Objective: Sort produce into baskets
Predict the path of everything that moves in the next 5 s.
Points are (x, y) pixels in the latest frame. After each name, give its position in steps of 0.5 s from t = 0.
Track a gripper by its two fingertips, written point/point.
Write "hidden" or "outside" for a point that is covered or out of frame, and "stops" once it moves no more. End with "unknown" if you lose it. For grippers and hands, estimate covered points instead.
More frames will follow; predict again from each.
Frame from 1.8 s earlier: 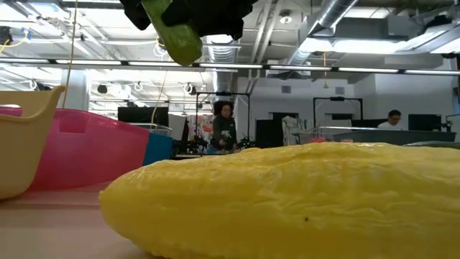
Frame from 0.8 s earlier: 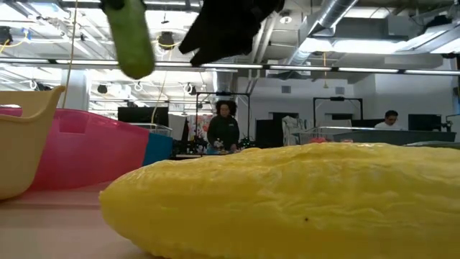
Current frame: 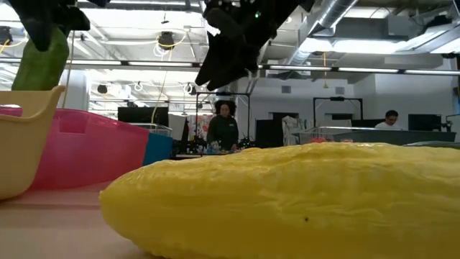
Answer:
yellow lemon: hidden hidden hidden hidden hidden hidden hidden (203, 94) (192, 61) (162, 71) (152, 86)
robot's left gripper: (55, 58)/(44, 51) (45, 59)/(34, 52) (46, 60)/(28, 50) (60, 61)/(45, 53) (67, 61)/(51, 51) (71, 60)/(55, 50) (91, 58)/(76, 52) (120, 35)/(110, 27) (130, 24)/(122, 16) (134, 19)/(128, 12) (131, 16)/(125, 9)
robot's right gripper: (198, 84)/(210, 90) (209, 98)/(221, 101) (218, 105)/(230, 106) (235, 137)/(243, 135) (243, 152)/(250, 149) (256, 165)/(264, 161) (255, 165)/(261, 163) (190, 93)/(199, 98) (180, 53)/(188, 61) (152, 56)/(161, 64) (143, 79)/(153, 88)

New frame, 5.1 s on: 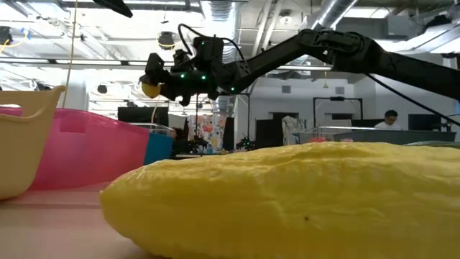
robot's left gripper: (131, 16)/(125, 9) (132, 17)/(125, 10) (131, 17)/(125, 9) (131, 17)/(125, 9) (144, 27)/(136, 19) (166, 45)/(153, 32) (176, 66)/(159, 56) (192, 64)/(179, 53) (194, 63)/(183, 51) stops
robot's right gripper: (143, 78)/(153, 87) (142, 81)/(153, 90) (138, 78)/(153, 91) (167, 47)/(176, 58) (227, 21)/(228, 39) (266, 15)/(262, 34) (307, 13)/(306, 30) (339, 32)/(344, 61) (391, 52)/(375, 86) outside/(389, 117) outside/(388, 162)

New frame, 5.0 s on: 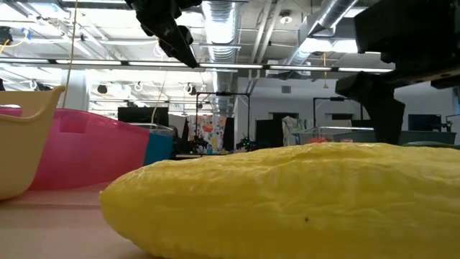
dark green avocado: (436, 163) (434, 145) (418, 124) (394, 100) (378, 91) (377, 112) (377, 112) hidden hidden hidden hidden
robot's left gripper: (194, 65)/(185, 52) (194, 65)/(185, 52) (203, 59)/(196, 48) (204, 71)/(204, 62) (204, 74)/(205, 66) (204, 73)/(205, 66) (204, 73)/(205, 66) (207, 67)/(203, 57) (209, 50)/(198, 37) (213, 66)/(195, 51) (193, 140)/(170, 136)
robot's right gripper: outside/(388, 162) outside/(404, 183) (411, 101)/(373, 106) (378, 75)/(366, 76) (385, 104)/(382, 101) (382, 119)/(380, 114) (383, 119)/(380, 114) (384, 119)/(381, 113) (344, 87)/(351, 89) (301, 38)/(309, 57) (315, 6)/(311, 37)

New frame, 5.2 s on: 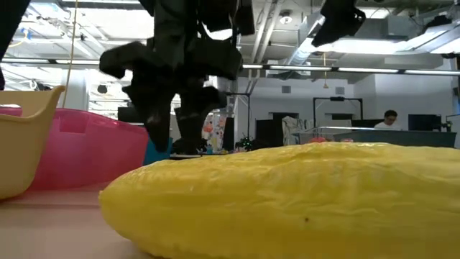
robot's left gripper: (188, 153)/(162, 151) (181, 169)/(155, 171) (176, 179)/(153, 182) (168, 180)/(158, 182) (164, 150)/(155, 149) (178, 128)/(170, 127) (169, 156)/(160, 156) (172, 178)/(162, 179) (169, 179)/(169, 179) (173, 121)/(171, 121) (71, 62)/(68, 60)
robot's right gripper: (321, 15)/(313, 46) (319, 32)/(308, 61) (315, 25)/(305, 58) stops

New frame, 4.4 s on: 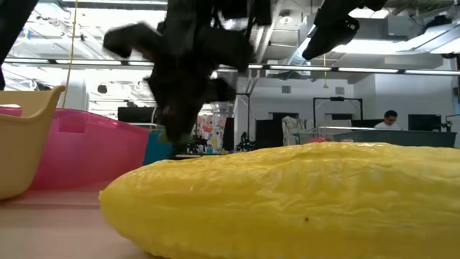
robot's left gripper: (177, 141)/(175, 140) (99, 68)/(97, 66) outside (7, 52)/outside (59, 23)/outside outside outside outside (109, 2)/outside (104, 20)/(90, 5) (103, 21)/(90, 6)
robot's right gripper: (315, 26)/(305, 58) (316, 27)/(305, 58) (315, 27)/(305, 58) (314, 23)/(303, 56) (274, 68)/(271, 88) (260, 136)/(263, 142) (251, 180)/(257, 172) (260, 186)/(264, 178) (259, 185)/(263, 178) (260, 185)/(264, 179) (261, 181)/(262, 179)

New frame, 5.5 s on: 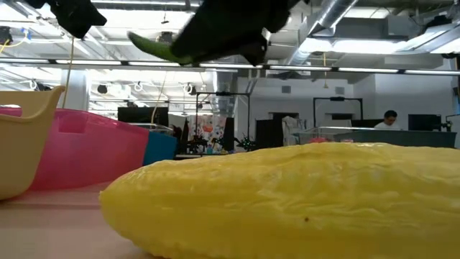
robot's right gripper: (176, 55)/(180, 62) outside outside outside outside/(66, 16) (238, 99)/(235, 104) (266, 178)/(260, 172) (265, 177)/(264, 176) (196, 88)/(197, 90) outside outside

